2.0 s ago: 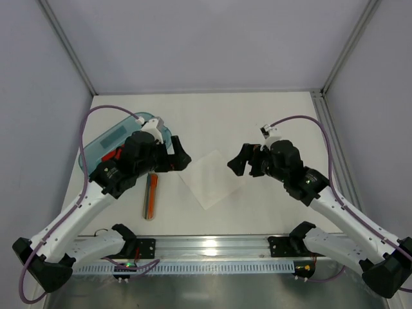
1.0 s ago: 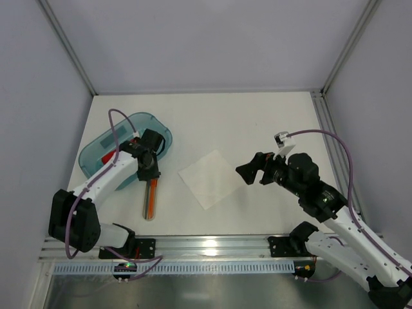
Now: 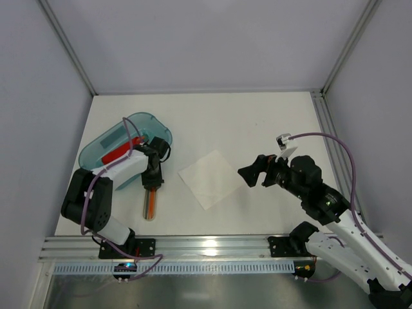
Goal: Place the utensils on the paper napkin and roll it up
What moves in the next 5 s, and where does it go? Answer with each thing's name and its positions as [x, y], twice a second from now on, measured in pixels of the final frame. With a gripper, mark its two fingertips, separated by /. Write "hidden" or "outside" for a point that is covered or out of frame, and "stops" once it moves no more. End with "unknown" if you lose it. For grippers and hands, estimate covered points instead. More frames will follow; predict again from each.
orange plastic fork: [153, 195] [153, 195] [154, 193] [161, 184] [210, 171] [221, 169] stops
robot's left gripper: [152, 190]/[155, 189] [152, 191]/[154, 190] [152, 188]/[153, 188] [160, 175]/[161, 175] [216, 160]/[217, 160] [222, 162]/[223, 162] [219, 164]/[220, 164] [216, 165]/[221, 164] [199, 153]/[204, 153] [152, 183]/[156, 182] [153, 190]/[156, 190]
robot's right gripper: [239, 170]/[258, 165] [240, 171]/[258, 166] [239, 171]/[258, 167] [240, 172]/[259, 168] [242, 171]/[262, 169] [244, 170]/[265, 167] [245, 170]/[265, 167] [246, 170]/[266, 168] [246, 171]/[267, 168] stops

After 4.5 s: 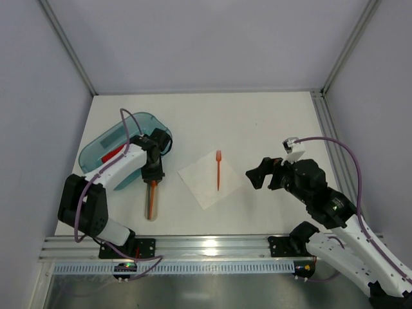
orange plastic spoon: [153, 196] [153, 196] [154, 197] [157, 198] [159, 198] [160, 196] [176, 178] [210, 167] [215, 168] stops
dark blue plastic knife: [149, 196] [149, 196] [150, 197] [153, 199] [154, 200] [154, 200] [158, 200] stops
robot's left gripper: [152, 184]/[156, 183] [152, 190]/[156, 190] [153, 190]/[155, 190] [157, 193]/[160, 192] [158, 194]/[163, 193] [160, 192]/[161, 192] [172, 169]/[173, 169] [212, 162]/[213, 162] [217, 163]/[217, 163] [216, 163]/[218, 163] [213, 164]/[218, 164]

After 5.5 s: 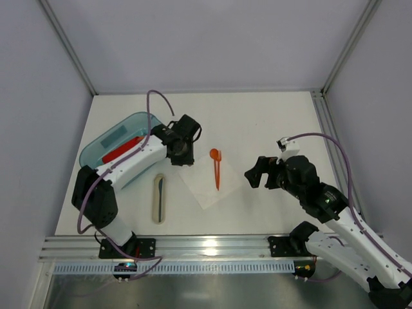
dark blue plastic knife: [160, 200] [160, 200] [160, 200] [160, 199] [164, 189] [185, 169] [212, 164] [213, 166] [212, 169] stops
robot's left gripper: [183, 165]/[189, 165] [154, 194]/[159, 193] [158, 195]/[162, 194] [161, 194]/[161, 194] [160, 180]/[161, 180] [190, 155]/[191, 155] [213, 159]/[213, 159] [214, 161]/[214, 161] [212, 164]/[216, 163] [208, 155]/[213, 154] [177, 159]/[182, 157]
robot's right gripper: [246, 173]/[267, 171] [246, 174]/[266, 171] [247, 174]/[267, 171] [247, 174]/[267, 171] [246, 174]/[266, 172] [244, 175]/[264, 173] [241, 174]/[262, 173] [241, 173]/[262, 172] [241, 173]/[262, 172] [230, 176]/[247, 170] [209, 192]/[222, 179]

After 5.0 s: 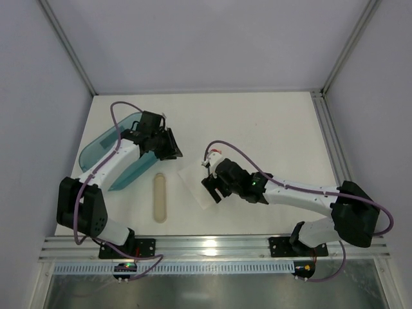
robot's left gripper: [177, 157]/[182, 155] [172, 163]/[177, 161] [174, 164]/[179, 162] [174, 165]/[179, 162] [174, 166]/[179, 163] [175, 172]/[179, 170] [184, 181]/[187, 179] [192, 186]/[195, 185] [195, 183]/[198, 182] [195, 183]/[198, 182] [198, 181]/[201, 181]
robot's right gripper: [212, 191]/[225, 178] [203, 206]/[212, 191] [206, 209]/[213, 194] [204, 209]/[209, 196] [206, 201]/[206, 200] [207, 190]/[207, 190] [208, 184]/[209, 183] [207, 189]/[211, 183] [211, 193]/[216, 186] [211, 188]/[215, 183] [211, 185]/[214, 182]

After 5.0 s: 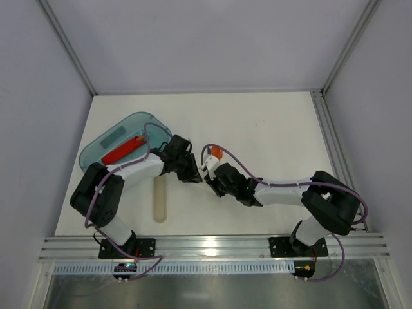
robot's left gripper: [199, 181]/[202, 180] [204, 179]/[207, 178] [206, 178]/[208, 177] [202, 181]/[205, 180] [200, 180]/[203, 179] [195, 185]/[197, 184] [204, 176]/[207, 175] [209, 176]/[212, 175] [208, 177]/[211, 177] stops
robot's right gripper: [211, 185]/[214, 182] [210, 184]/[216, 179] [216, 182]/[223, 178] [210, 186]/[212, 184] [213, 193]/[216, 191] [213, 192]/[216, 191] [214, 193]/[216, 192] [214, 193]/[216, 192] [217, 191]/[222, 189] [229, 171]/[246, 175] [231, 172]/[248, 179]

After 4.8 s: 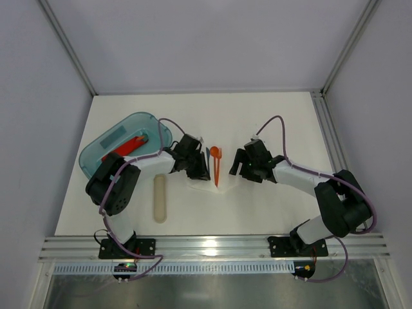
robot's right gripper: [231, 173]/[247, 178] [231, 171]/[247, 179] [232, 172]/[248, 183] [223, 167]/[236, 178] [213, 166]/[226, 172] [209, 168]/[221, 171] [217, 174]/[229, 176] [229, 176]/[229, 176] [222, 171]/[222, 171] [215, 171]/[215, 171] [210, 172]/[213, 173]

